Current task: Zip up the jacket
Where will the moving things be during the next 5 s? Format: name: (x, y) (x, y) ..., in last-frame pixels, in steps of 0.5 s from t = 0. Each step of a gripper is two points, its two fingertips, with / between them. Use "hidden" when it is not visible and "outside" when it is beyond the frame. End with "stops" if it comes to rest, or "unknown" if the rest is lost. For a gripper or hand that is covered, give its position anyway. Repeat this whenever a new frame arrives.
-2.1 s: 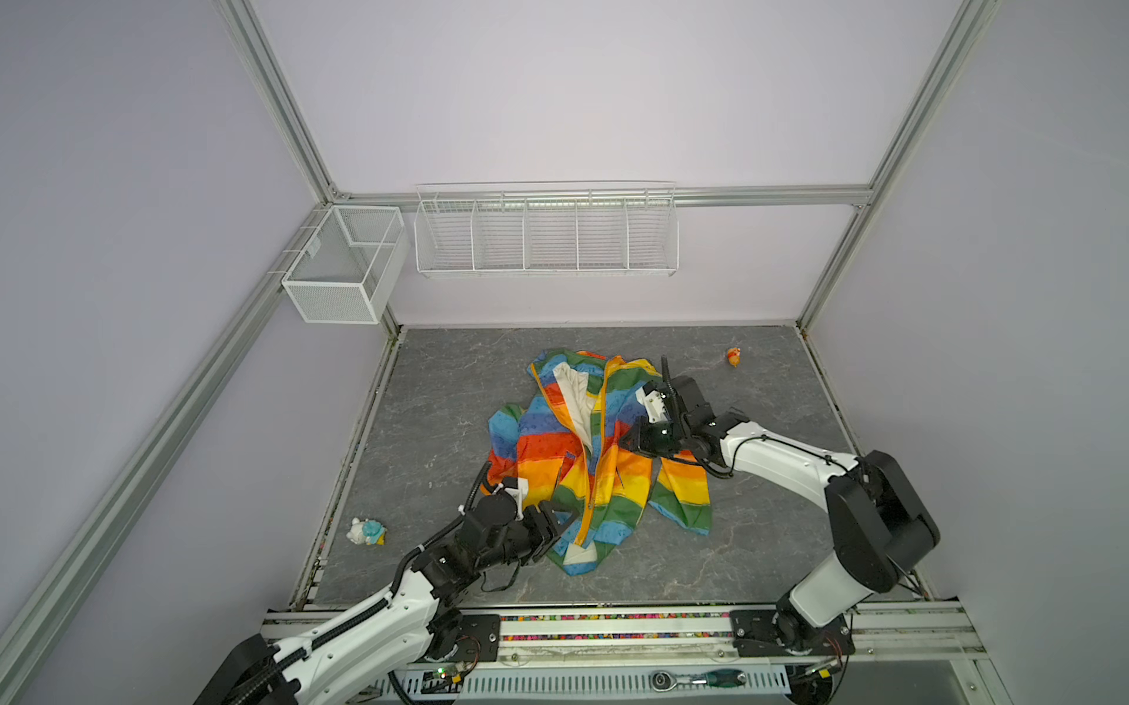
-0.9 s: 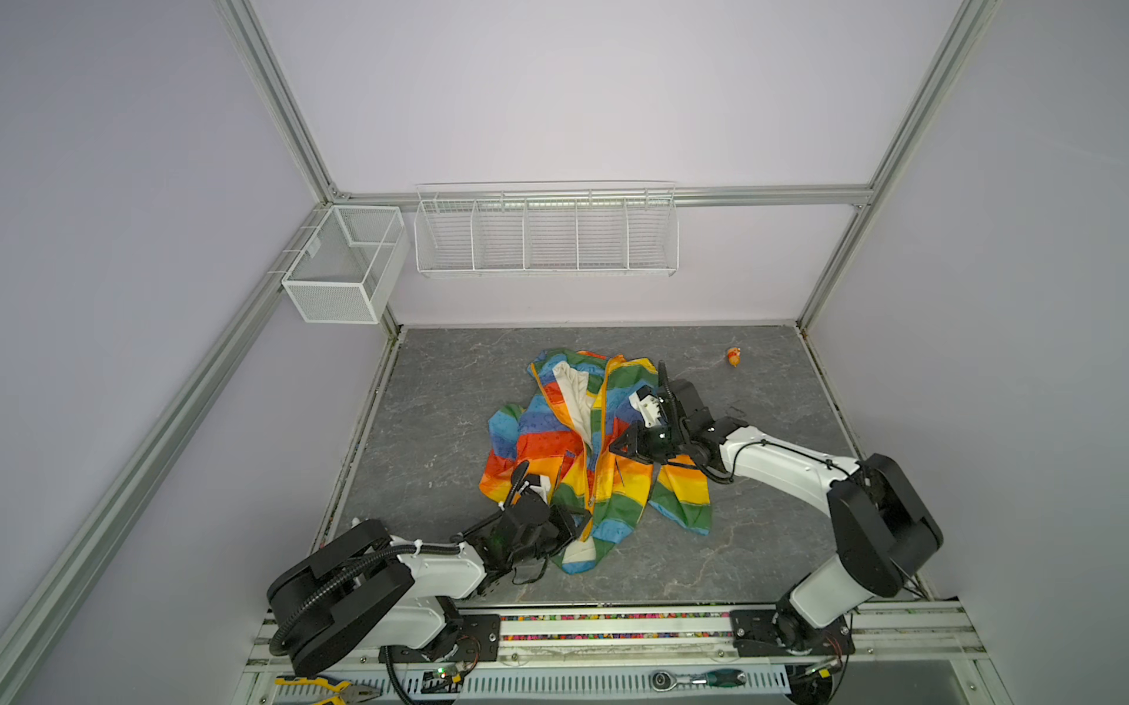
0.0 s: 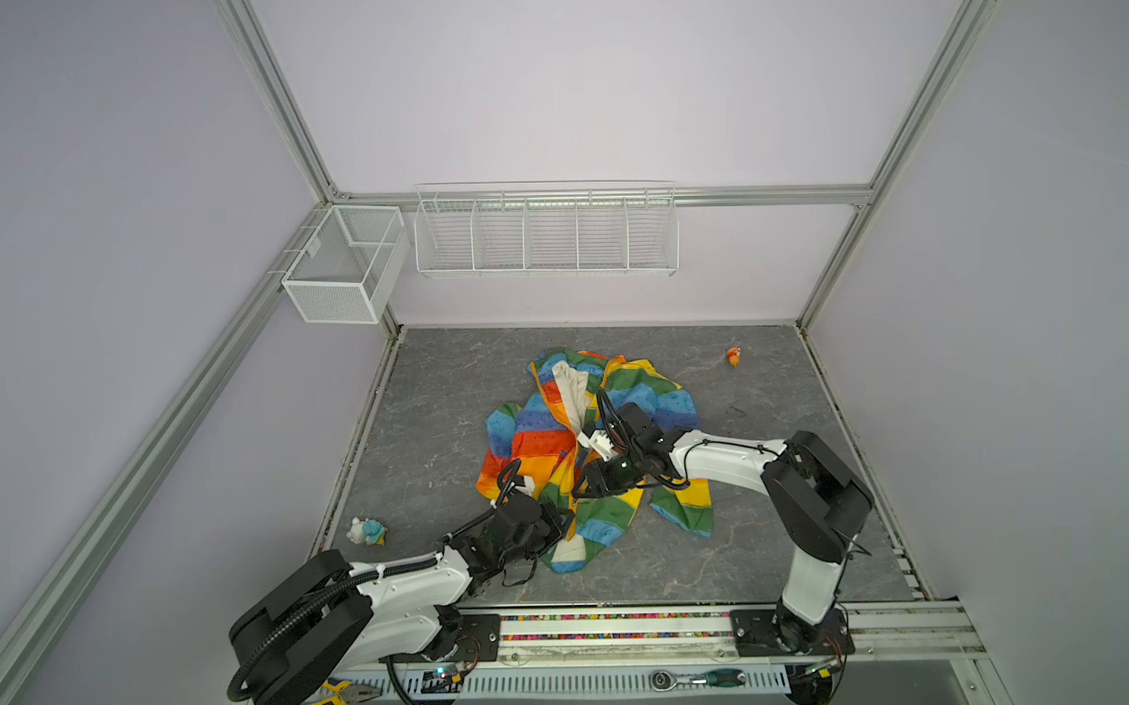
left gripper: (571, 518)/(570, 513) (567, 520)/(565, 515) (563, 524)/(561, 518) (560, 525)/(558, 520) (559, 525)/(558, 520) (559, 525)/(558, 520) (559, 525)/(558, 520) (562, 516)/(560, 510) (560, 504)/(558, 498) (549, 488)/(547, 483) (560, 382)/(558, 377)
right gripper: (573, 490)/(579, 493) (556, 488)/(561, 493) (549, 491)/(555, 496) (551, 497)/(558, 503) (554, 503)/(559, 507) (556, 505)/(561, 509) (559, 505)/(565, 509) (566, 483)/(572, 488) (578, 450)/(581, 455) (590, 417)/(594, 422) (632, 360)/(634, 365)

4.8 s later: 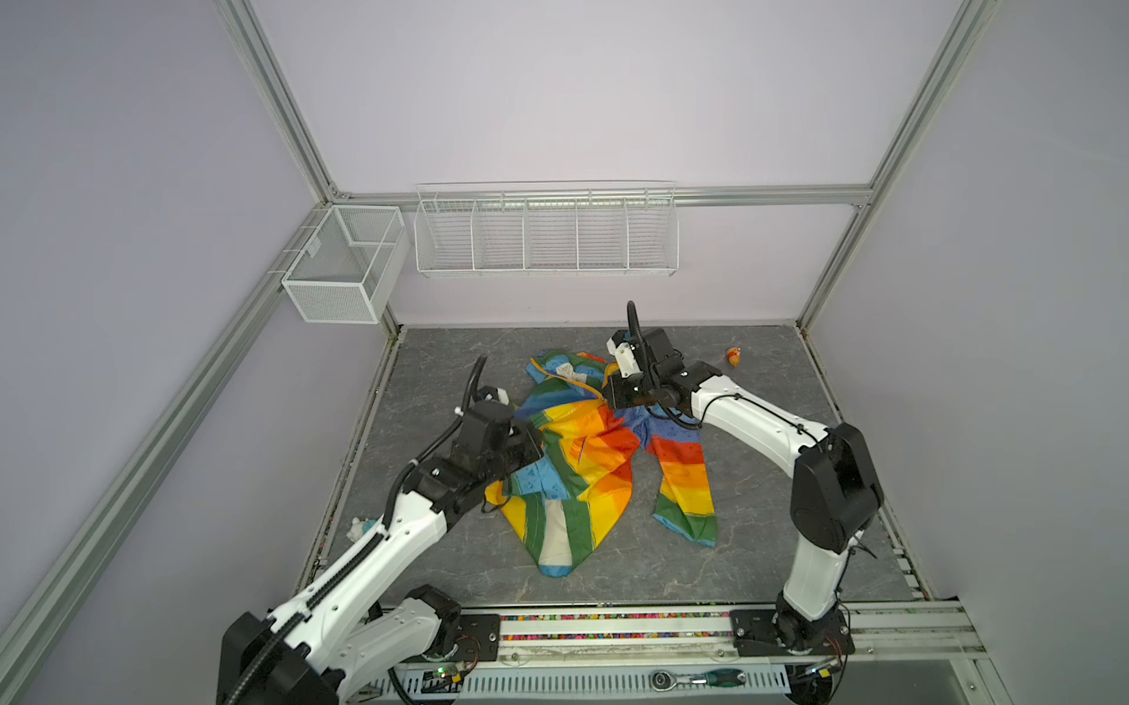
rainbow striped jacket: (598, 458) (615, 413) (643, 420) (628, 431) (616, 435) (612, 416) (607, 397) (604, 400) (602, 418) (600, 427) (600, 427)
left gripper: (542, 441)/(540, 435) (579, 330)/(578, 324) (574, 356)/(572, 351) (533, 381)/(532, 376) (505, 392)/(503, 387) (505, 360)/(503, 355) (505, 328)/(503, 323) (506, 351)/(502, 341) (507, 410)/(501, 393) (494, 435)/(486, 415) (476, 447)/(466, 423)
right gripper: (603, 391)/(607, 397) (663, 334)/(665, 339) (678, 363)/(679, 368) (680, 381)/(680, 386) (684, 386)/(684, 392) (699, 352)/(699, 358) (714, 318)/(714, 324) (720, 332)/(719, 340) (721, 377)/(717, 391) (732, 397)/(725, 416) (747, 417)/(741, 438)

